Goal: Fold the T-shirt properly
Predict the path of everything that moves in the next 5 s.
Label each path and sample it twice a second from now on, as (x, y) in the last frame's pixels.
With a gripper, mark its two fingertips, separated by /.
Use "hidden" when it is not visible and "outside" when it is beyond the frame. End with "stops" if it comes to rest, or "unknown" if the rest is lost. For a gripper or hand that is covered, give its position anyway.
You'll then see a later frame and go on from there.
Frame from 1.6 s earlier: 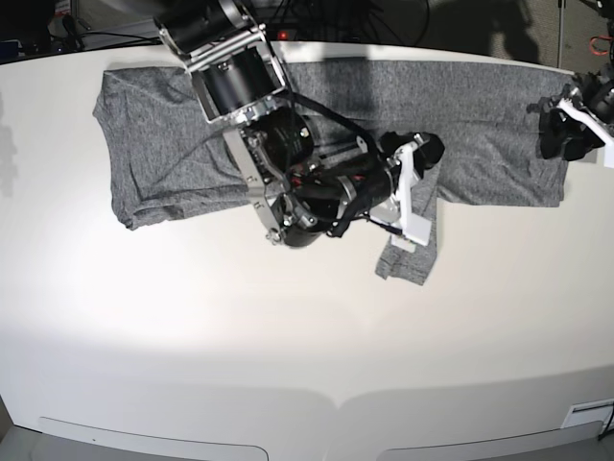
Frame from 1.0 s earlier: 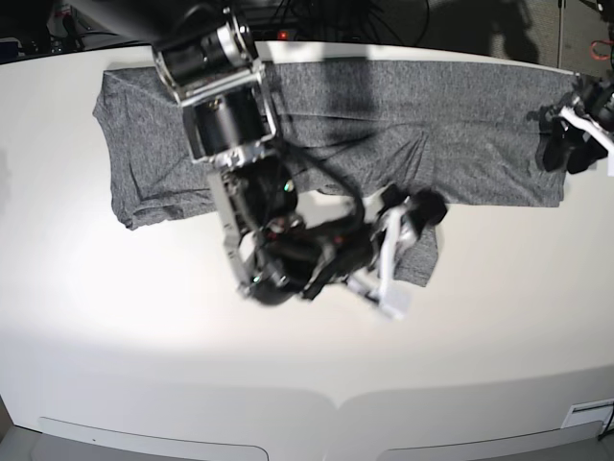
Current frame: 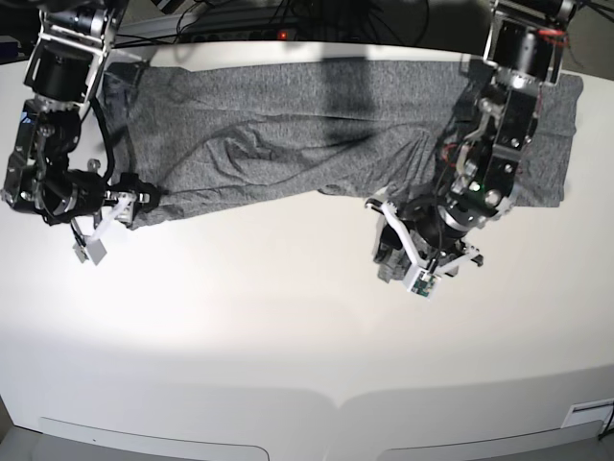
robot's left gripper: (396, 267)/(372, 253) (386, 266)/(374, 259) (407, 272)/(406, 272) (524, 201)/(524, 201) (553, 143)/(552, 143) (599, 142)/(575, 143) (590, 151)/(569, 147) (577, 145)/(562, 141) (568, 138)/(557, 138) (562, 144)/(553, 145) (546, 139)/(537, 140)

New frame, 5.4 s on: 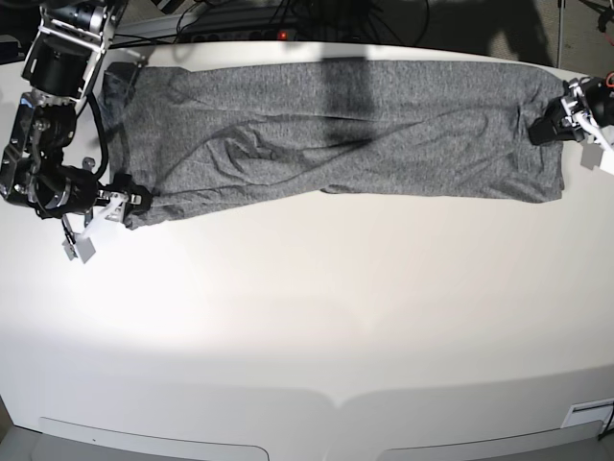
grey T-shirt: (328, 133) (333, 134) (337, 135) (336, 136) (318, 137) (317, 137) (315, 137) (315, 137) (309, 130) stops
robot's left gripper: (534, 138)/(528, 138) (558, 145)/(557, 145) (585, 150)/(583, 150) (502, 162)/(499, 161) (385, 144)/(382, 143) (346, 152)/(323, 137) (376, 192)/(354, 173) (393, 188)/(393, 188) (344, 115)/(344, 114) (334, 94)/(333, 94) (346, 101)/(346, 101)
robot's right gripper: (146, 220)/(125, 221) (146, 220)/(125, 221) (166, 222)/(146, 223) (174, 227)/(153, 227) stops

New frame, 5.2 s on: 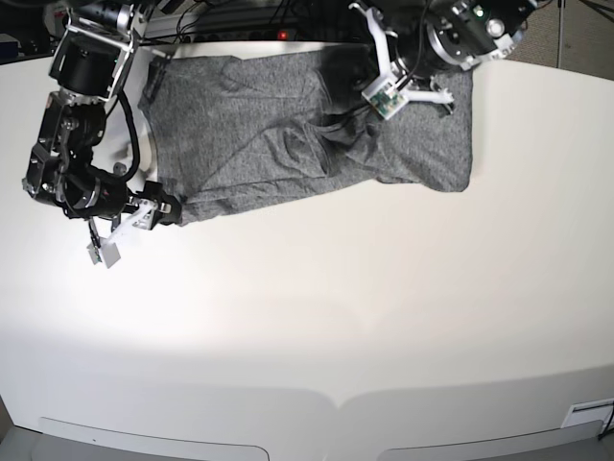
grey T-shirt: (307, 128) (307, 128) (307, 128) (308, 140) (308, 161) (309, 173) (309, 173) (323, 175) (337, 177) stops
robot's left gripper: (348, 80)/(348, 80) (338, 65)/(338, 65) (379, 119)/(379, 119) (352, 113)/(352, 113) (333, 175)/(333, 174) (335, 231)/(335, 230) (385, 218)/(385, 218) (424, 159)/(424, 158) (447, 162)/(447, 162) (440, 168)/(440, 168) (440, 168)/(440, 168)
robot's right gripper: (175, 224)/(154, 225) (175, 225)/(155, 225) (175, 225)/(155, 225) (175, 225)/(155, 225) (175, 224)/(155, 224) (176, 223)/(155, 224) (176, 225)/(155, 226) (176, 226)/(156, 226) (187, 223)/(164, 224) (231, 203)/(201, 214) (219, 185)/(191, 194)

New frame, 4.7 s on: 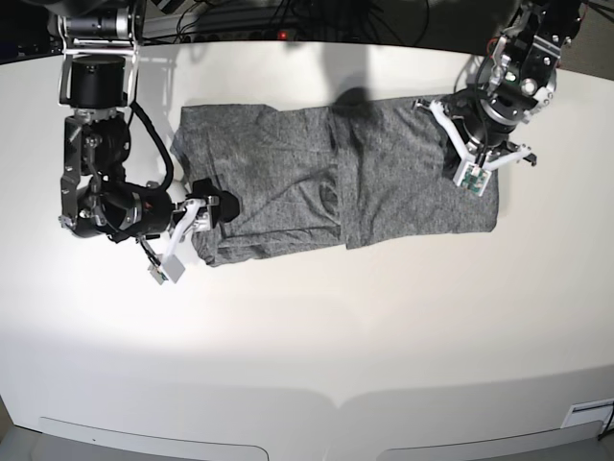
grey T-shirt: (337, 175) (337, 175) (341, 174) (351, 173) (361, 172) (338, 171) (351, 169) (388, 167) (409, 168) (415, 169) (414, 169)
robot's left gripper: (440, 168)/(440, 168) (440, 168)/(440, 168) (440, 168)/(440, 168) (440, 168)/(440, 168) (441, 166)/(441, 166) (430, 192)/(430, 191) (486, 166)/(486, 166) (470, 163)/(470, 163) (458, 162)/(457, 162) (444, 160)/(443, 160) (472, 164)/(472, 164)
robot's right gripper: (229, 198)/(200, 209) (213, 184)/(185, 192) (241, 178)/(214, 183) (278, 161)/(253, 169) (278, 169)/(277, 169) (222, 190)/(220, 191) (260, 203)/(259, 204) (393, 205)/(391, 206) (460, 203)/(458, 205) (501, 181)/(499, 184) (549, 221)/(528, 255)

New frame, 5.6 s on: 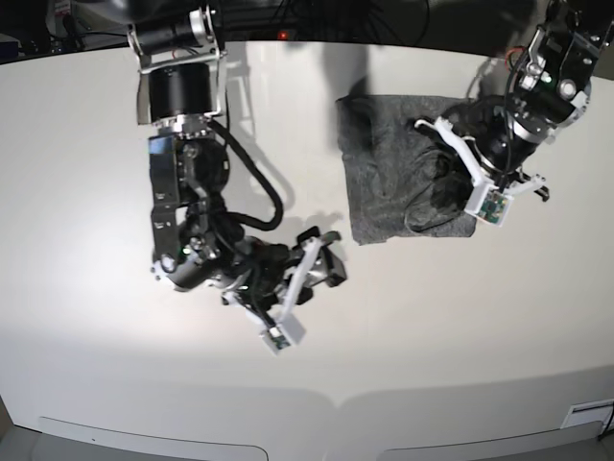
grey T-shirt: (413, 168) (413, 168) (413, 168) (413, 168) (419, 165) (438, 157) (444, 159) (451, 160) stops
robot's left gripper: (434, 202)/(433, 202) (394, 192)/(372, 177) (387, 188)/(369, 175) (398, 173)/(396, 172) (462, 132)/(460, 131) (516, 140)/(514, 140) (536, 202)/(530, 201) (565, 227)/(559, 225) (500, 209)/(496, 205) (444, 196)/(430, 175) (424, 206)/(408, 187)
robot's right gripper: (359, 292)/(331, 311) (258, 259)/(232, 274) (257, 259)/(231, 274) (258, 261)/(232, 276) (258, 261)/(232, 276) (263, 262)/(237, 277) (267, 264)/(241, 278) (266, 262)/(241, 277) (266, 261)/(241, 276) (266, 259)/(240, 274) (264, 255)/(239, 270)

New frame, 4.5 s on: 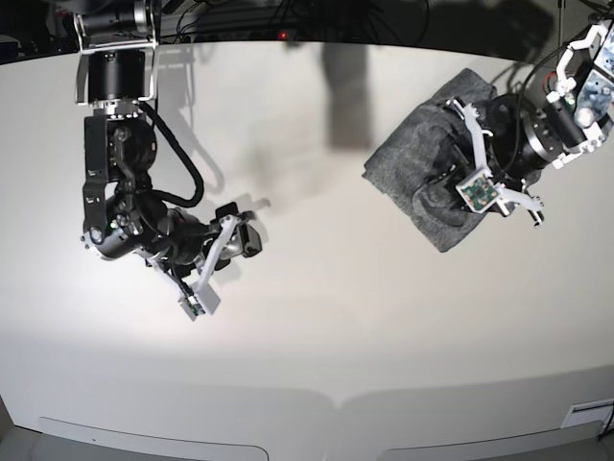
grey T-shirt: (451, 160) (451, 160) (451, 160) (451, 161) (453, 165) (458, 174) stops
robot's left gripper: (444, 196)/(430, 175) (424, 206)/(408, 187) (428, 203)/(413, 186) (424, 188)/(423, 187) (436, 257)/(435, 257) (470, 285)/(470, 285) (527, 300)/(505, 295) (506, 237)/(494, 229) (487, 186)/(473, 168) (492, 167)/(489, 164) (537, 202)/(535, 201)

